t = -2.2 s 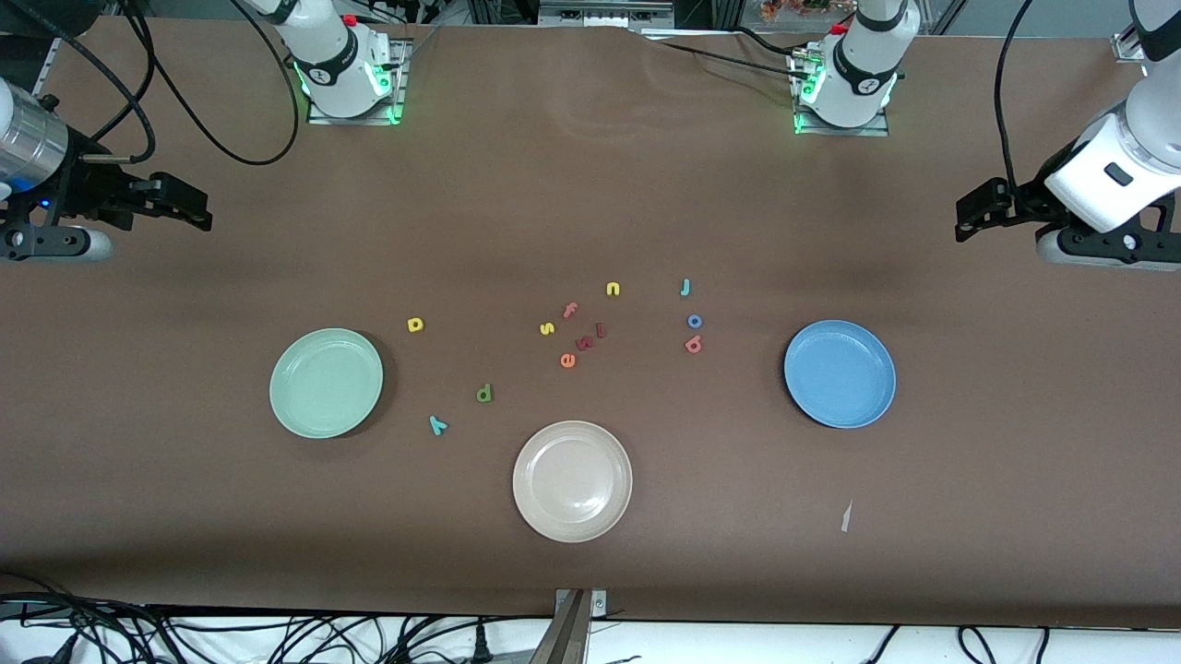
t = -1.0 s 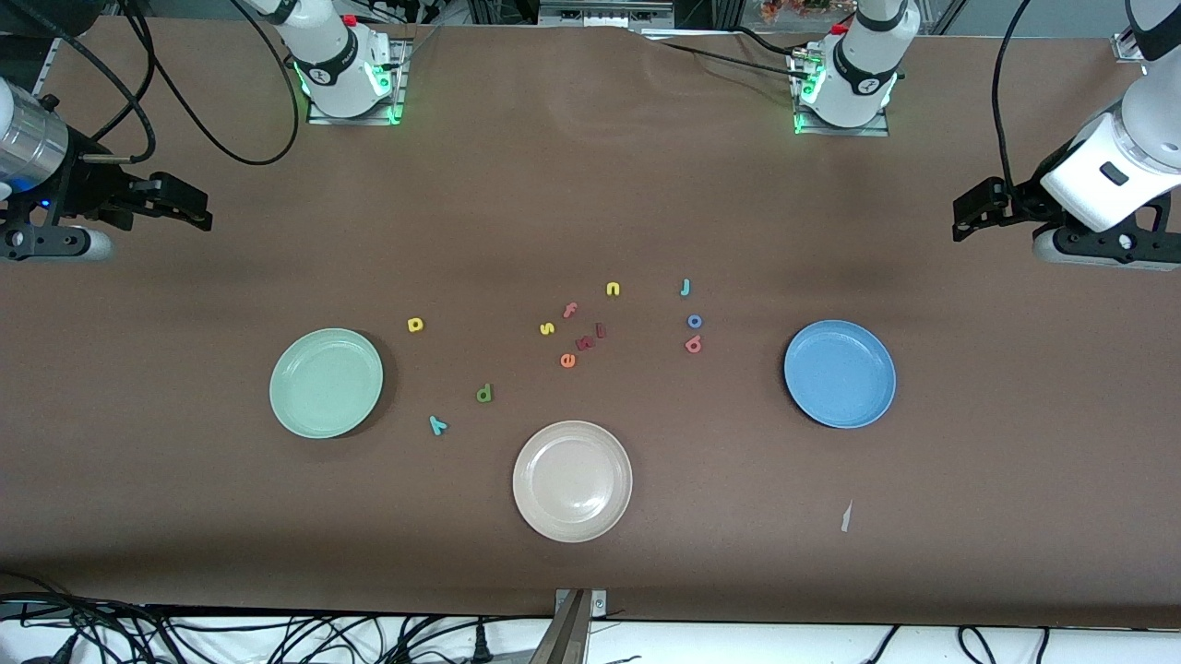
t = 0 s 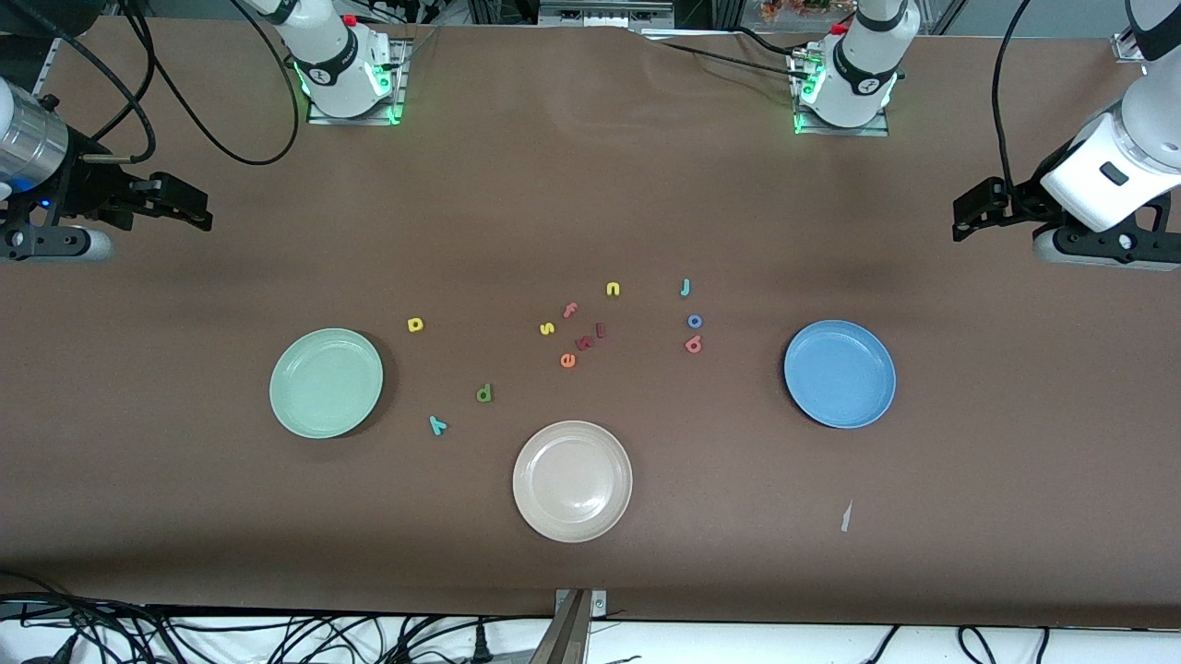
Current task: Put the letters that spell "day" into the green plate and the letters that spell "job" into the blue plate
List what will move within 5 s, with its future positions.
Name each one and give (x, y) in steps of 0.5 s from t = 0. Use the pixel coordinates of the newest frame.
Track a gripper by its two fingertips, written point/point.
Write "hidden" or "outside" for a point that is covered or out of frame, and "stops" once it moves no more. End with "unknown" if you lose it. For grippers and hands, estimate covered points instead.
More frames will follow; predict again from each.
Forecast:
robot's left gripper: (958, 232)/(1031, 238) (957, 232)/(1031, 238) (957, 232)/(1031, 238) (952, 233)/(1024, 239) (859, 246)/(926, 261) (753, 324)/(812, 341) (680, 355)/(731, 365) (669, 351)/(717, 357) (670, 341)/(709, 346) (678, 338)/(702, 342) (689, 343)/(705, 345)
robot's right gripper: (134, 224)/(206, 224) (143, 225)/(215, 223) (233, 263)/(301, 255) (324, 313)/(383, 302) (353, 318)/(405, 305) (379, 320)/(426, 307) (395, 327)/(439, 313) (407, 328)/(436, 318) stops

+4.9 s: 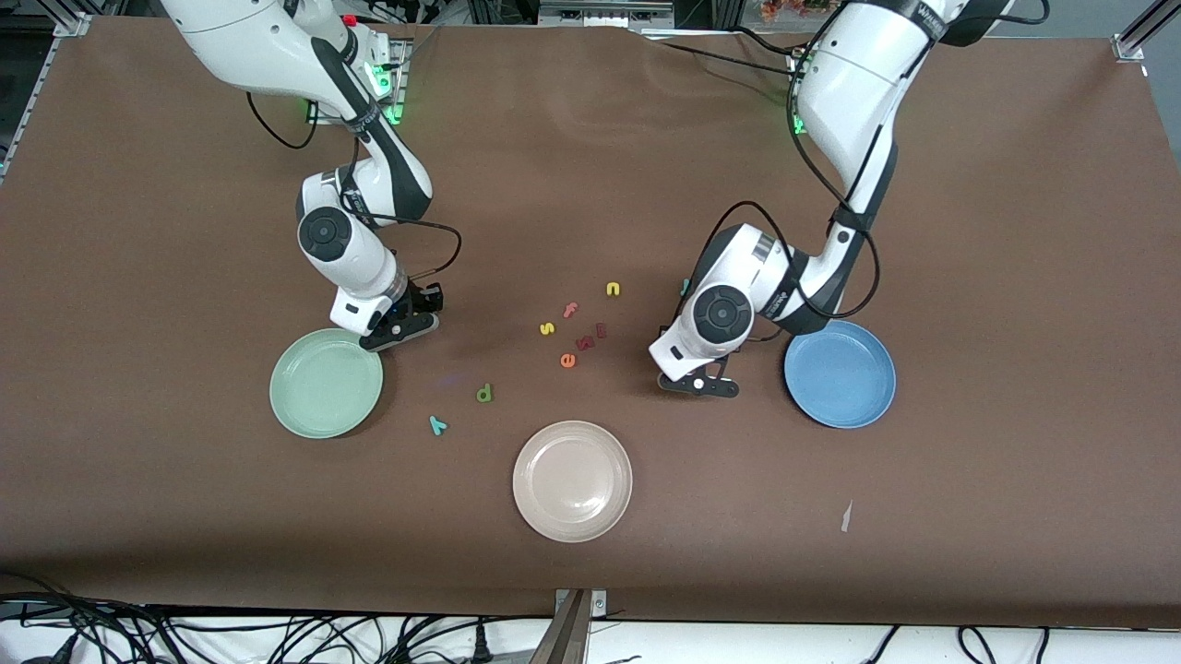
robot's left gripper: (685, 342)/(701, 344) (780, 350)/(797, 354) (815, 346)/(831, 350) (804, 342)/(825, 348) (799, 338)/(848, 352) (729, 322)/(780, 328) (673, 323)/(716, 322) (679, 323)/(709, 321) (684, 320)/(701, 319) (695, 321)/(709, 320) (799, 339)/(814, 342)
robot's right gripper: (411, 326)/(432, 318) (410, 324)/(431, 316) (411, 321)/(426, 315) (405, 319)/(420, 313) (321, 349)/(337, 341) (307, 384)/(354, 362) (387, 417)/(435, 396) (421, 420)/(461, 401) (424, 423)/(460, 406) (432, 423)/(451, 414) (435, 422)/(442, 419)

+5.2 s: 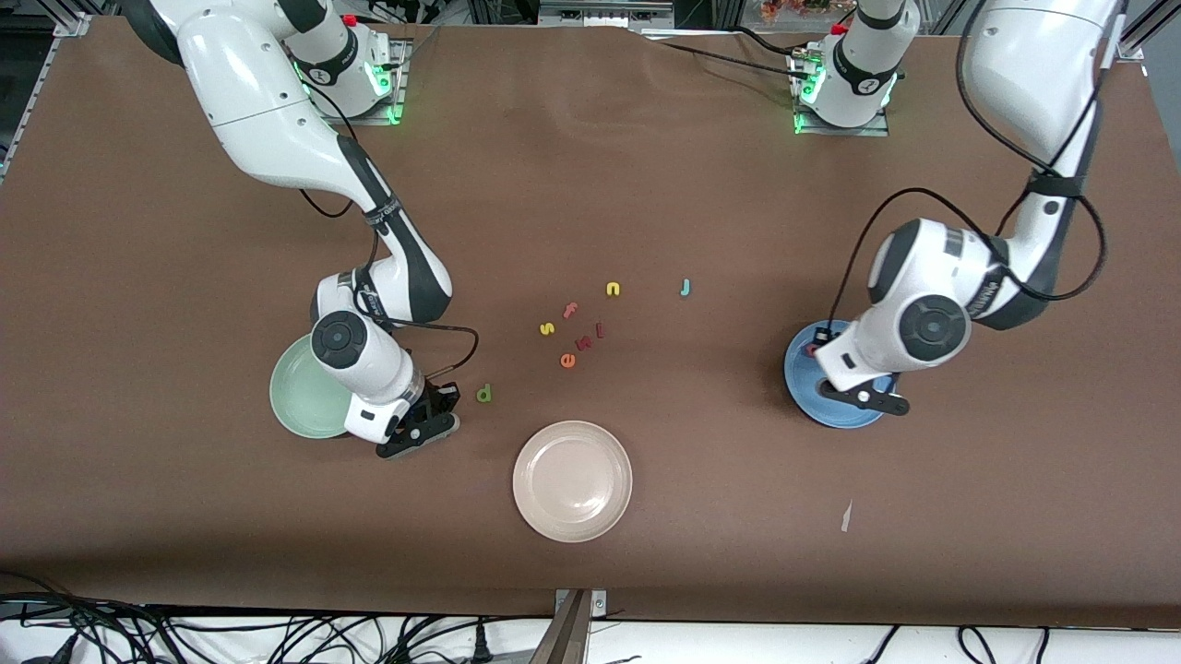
green letter d: (484, 393) (484, 393) (484, 393) (484, 393) hidden hidden hidden hidden hidden hidden (335, 372)
robot's left gripper: (833, 346)/(849, 350) (849, 353)/(863, 356) (844, 355)/(878, 365) (805, 321)/(855, 336) (717, 290)/(766, 305) (684, 278)/(724, 290) (678, 280)/(708, 291) (679, 284)/(695, 289) (688, 285)/(693, 287) (760, 316)/(766, 318) (845, 373)/(851, 376)
robot's right gripper: (436, 422)/(441, 420) (391, 425)/(396, 422) (335, 384)/(345, 379) (354, 380)/(399, 362) (449, 382)/(497, 370) (456, 389)/(501, 380) (462, 393)/(501, 385) (472, 394)/(493, 389) (474, 396)/(488, 393) (377, 400)/(391, 396) (301, 350)/(333, 339)

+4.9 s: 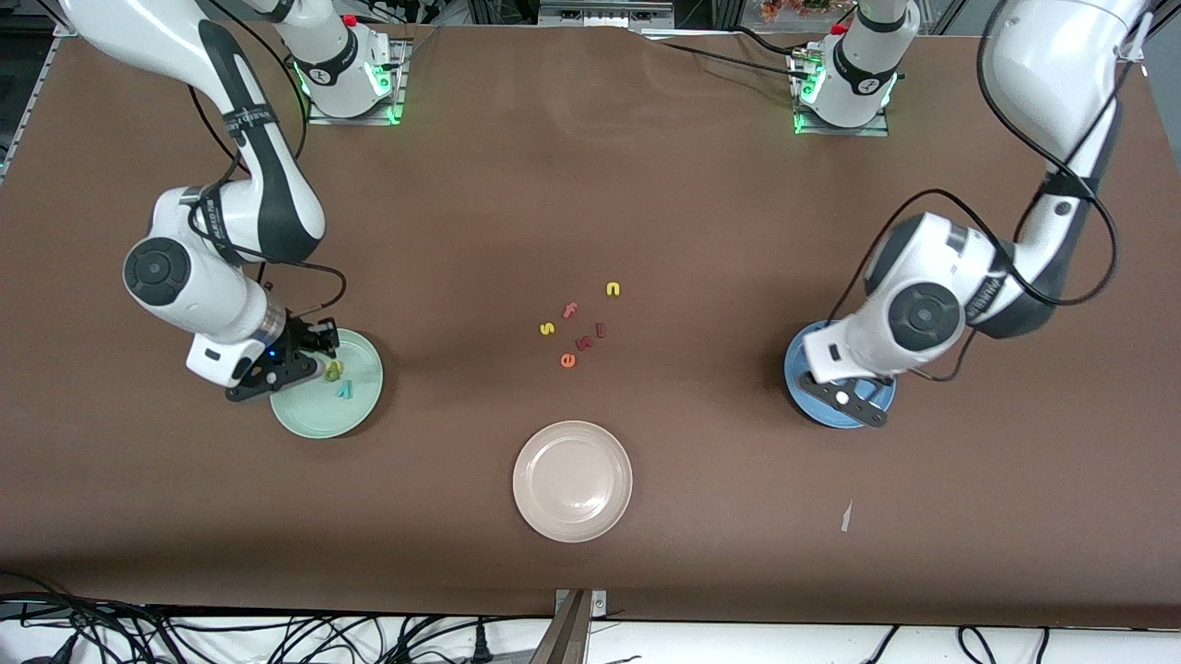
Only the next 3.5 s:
robot's left gripper: (834, 360)/(840, 364) (826, 392)/(831, 395) (820, 388)/(855, 407) (857, 357)/(917, 385) (915, 293)/(988, 318) (964, 252)/(1040, 263) (956, 234)/(1029, 242) (957, 235)/(1030, 243)
robot's right gripper: (309, 363)/(331, 355) (280, 335)/(333, 318) (212, 271)/(277, 260) (149, 220)/(221, 211) (139, 214)/(212, 205) (129, 213)/(205, 205) stops

